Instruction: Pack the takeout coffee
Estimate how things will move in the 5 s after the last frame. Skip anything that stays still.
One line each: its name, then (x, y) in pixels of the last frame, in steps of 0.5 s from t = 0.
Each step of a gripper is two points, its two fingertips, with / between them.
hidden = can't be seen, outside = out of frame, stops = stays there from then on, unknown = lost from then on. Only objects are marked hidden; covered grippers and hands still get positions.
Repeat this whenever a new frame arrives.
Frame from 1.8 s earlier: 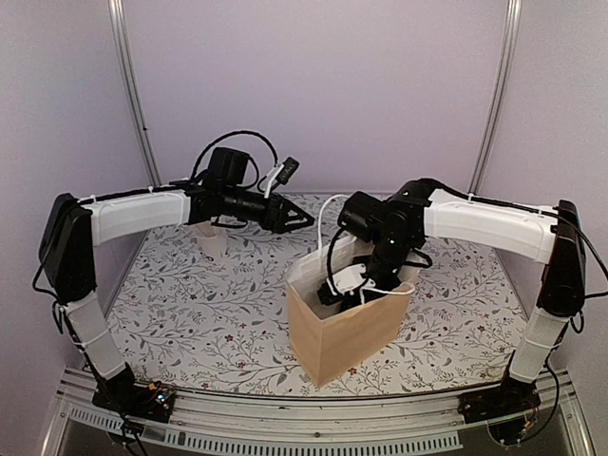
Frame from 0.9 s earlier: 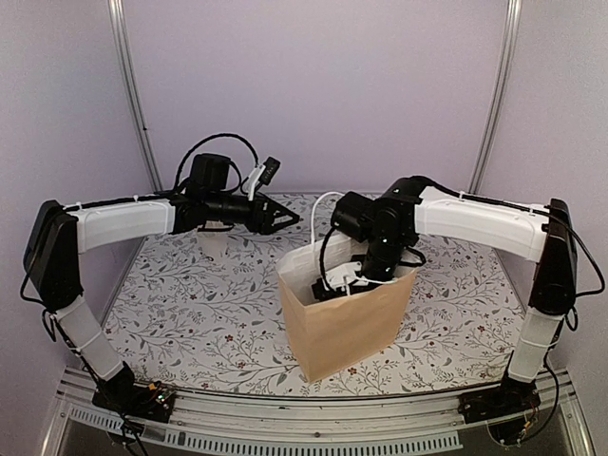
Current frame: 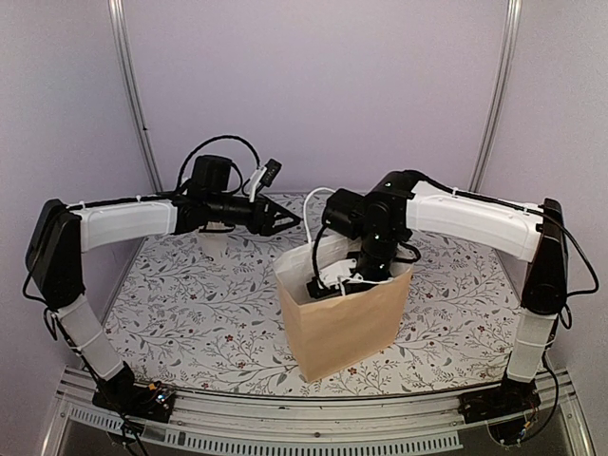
brown paper bag: (342, 305) (343, 304) (352, 293) (359, 307) (355, 303) (350, 295) (342, 283) (310, 247) (323, 272) (324, 292) (327, 299)
coffee cup with black lid: hidden hidden hidden hidden hidden hidden hidden (315, 244) (334, 271) (339, 283) (342, 289)
brown cardboard cup carrier: hidden hidden hidden hidden hidden hidden hidden (297, 254) (307, 278) (310, 286) (312, 290)
robot's left gripper: (288, 214)/(298, 221) (289, 218)/(299, 225) (269, 190)/(278, 201) (296, 221)/(304, 236) (317, 234)/(324, 245) (326, 240)/(326, 241) (315, 227)/(315, 227) (282, 209)/(282, 209) (291, 241)/(291, 241) (298, 266)/(298, 266) (297, 284)/(297, 284)
robot's right gripper: (365, 320)/(356, 292) (363, 322)/(351, 283) (364, 308)/(352, 265) (360, 302)/(349, 261) (366, 291)/(353, 244) (391, 233)/(383, 172) (441, 161)/(458, 117) (442, 198)/(456, 163) (437, 209)/(449, 174) (433, 215)/(444, 181) (432, 218)/(441, 185)

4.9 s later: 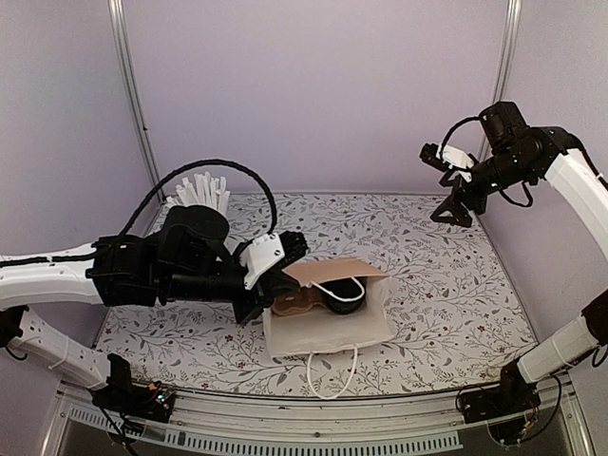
brown paper bag: (328, 305) (318, 259) (310, 248) (304, 241) stops
coffee cup with black lid: (343, 293) (335, 263) hidden hidden hidden hidden hidden hidden hidden hidden hidden
brown cardboard cup carrier: (313, 293) (310, 275) hidden hidden hidden hidden hidden hidden hidden hidden hidden
robot's left gripper: (297, 286)/(297, 286) (293, 222)/(298, 230) (260, 184)/(285, 207) (185, 163)/(214, 169) (144, 206)/(162, 199) (157, 207)/(168, 201) (159, 208)/(167, 203) (164, 206)/(170, 202) (167, 206)/(170, 203) (170, 204)/(170, 204) (176, 168)/(176, 168)
robot's right gripper: (433, 218)/(443, 185) (431, 217)/(440, 185) (432, 220)/(440, 187) (418, 219)/(429, 191) (429, 234)/(437, 212) stops

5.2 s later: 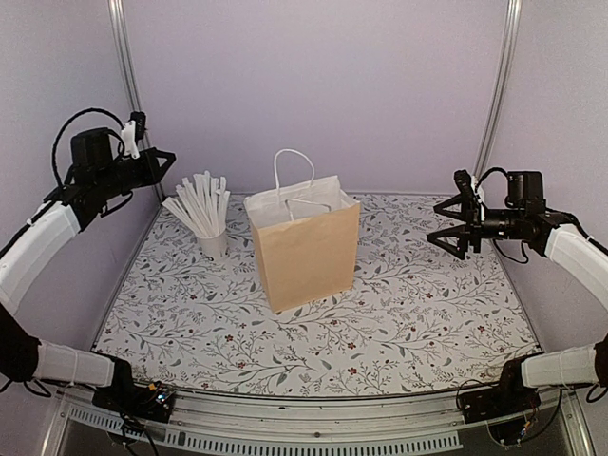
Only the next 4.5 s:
white wrapped straw: (193, 225) (193, 225) (193, 225) (193, 225) (190, 222) (181, 204) (177, 175) (209, 141) (239, 168) (266, 204)
robot's left gripper: (174, 158)/(174, 158) (156, 194)/(173, 188) (155, 204)/(167, 199) (160, 202)/(167, 199) (164, 198)/(165, 198) (149, 169)/(149, 169) (137, 135)/(137, 135) (156, 108)/(156, 108) (210, 124)/(210, 124) (249, 163)/(249, 163)

